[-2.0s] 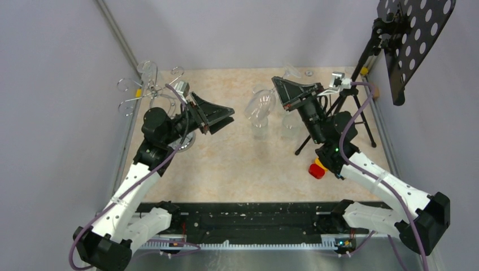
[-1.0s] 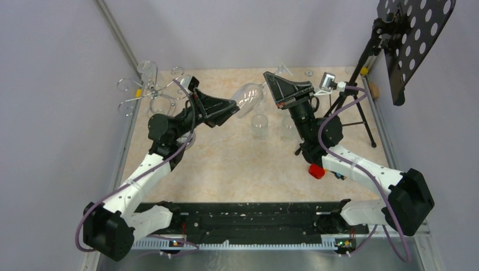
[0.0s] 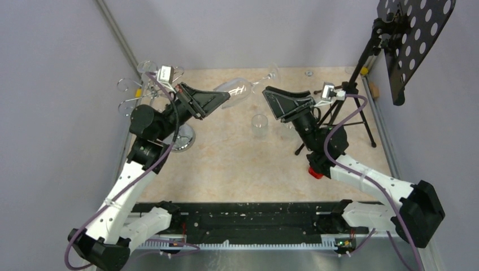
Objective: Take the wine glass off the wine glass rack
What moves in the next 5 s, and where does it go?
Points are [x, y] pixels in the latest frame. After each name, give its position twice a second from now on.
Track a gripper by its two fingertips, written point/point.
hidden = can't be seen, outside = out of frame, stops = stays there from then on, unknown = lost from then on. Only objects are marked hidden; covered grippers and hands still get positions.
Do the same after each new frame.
long-stemmed clear wine glass: [240, 88] [229, 116] [245, 132] [255, 143] [258, 145] stops
robot's left gripper: [229, 93]/[229, 93] [225, 112]/[225, 112] [241, 137]/[241, 138] [262, 148]/[262, 148] [263, 149]/[264, 149] [265, 145]/[268, 147] [252, 127]/[271, 139] [188, 79]/[213, 78] [135, 64]/[156, 52] [130, 66]/[138, 54] [131, 70]/[138, 59]
robot's right gripper: [265, 90]/[267, 86] [273, 100]/[281, 101] [290, 110]/[301, 113] [306, 116]/[317, 119] [311, 118]/[322, 122] [310, 118]/[321, 122] [310, 118]/[320, 122] [308, 118]/[319, 122] [306, 117]/[316, 120] [298, 120]/[308, 123] [296, 122]/[306, 125]

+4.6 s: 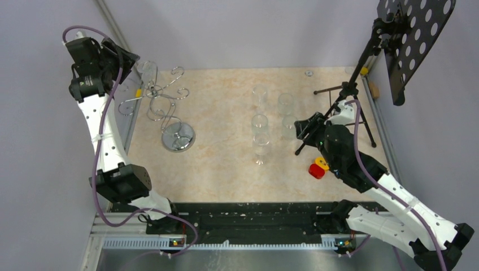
robot's left gripper: [130, 68]/[137, 57] [132, 70]/[139, 60] [140, 70]/[144, 62] [143, 65]/[143, 63] [142, 66]/[143, 64] [141, 67]/[141, 65] [139, 67]/[140, 65] [140, 67]/[141, 65] [141, 66]/[141, 65] [142, 64]/[142, 63] [144, 61]/[144, 60]

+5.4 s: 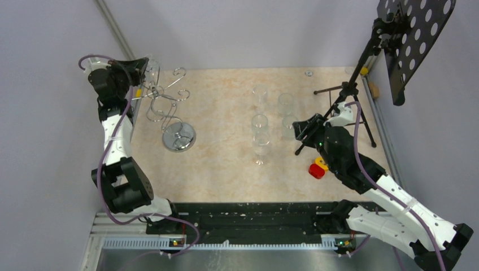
short-stemmed clear glass: [150, 71] [154, 72] [151, 74] [143, 73] [134, 66] [132, 51] [160, 41] [218, 62] [240, 86] [239, 94] [244, 93]
robot's left gripper: [147, 59]/[147, 58] [152, 62]/[152, 61] [146, 66]/[146, 65] [136, 66]/[136, 65] [126, 55]/[126, 55] [120, 43]/[120, 43] [141, 27]/[141, 27] [207, 47]/[206, 47] [218, 71]/[217, 71] [214, 77]/[212, 76] [219, 80]/[206, 76]
robot's right gripper: [295, 122]/[304, 125] [295, 122]/[303, 125] [294, 122]/[303, 125] [294, 122]/[303, 125] [294, 122]/[303, 125] [291, 122]/[303, 125] [278, 120]/[293, 120] [268, 111]/[278, 104] [255, 103]/[255, 94] [256, 108]/[253, 102] [252, 107]/[251, 106]

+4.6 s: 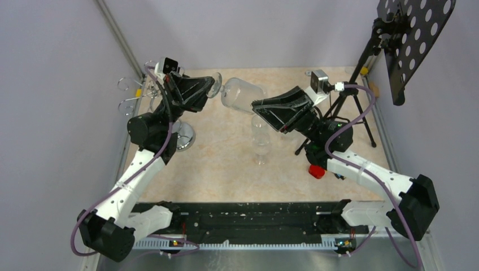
short-stemmed clear glass: [239, 94] [245, 93] [261, 94] [282, 100] [294, 137] [294, 146] [294, 153] stops
robot's left gripper: [213, 77]/[212, 77] [220, 81]/[205, 75] [222, 90]/[215, 87] [203, 96]/[218, 98] [200, 105]/[218, 107] [198, 107]/[217, 109] [197, 107]/[216, 109] [182, 105]/[204, 106] [142, 115]/[169, 113] [112, 135]/[141, 130] [108, 139]/[138, 134]
robot's right gripper: [254, 107]/[253, 103] [252, 106]/[251, 106] [277, 93]/[277, 92] [285, 103]/[285, 103] [286, 135]/[287, 135] [284, 152]/[285, 152] [286, 154]/[287, 154] [282, 147]/[290, 146] [286, 115]/[295, 114] [305, 118]/[315, 113] [332, 125]/[345, 118]

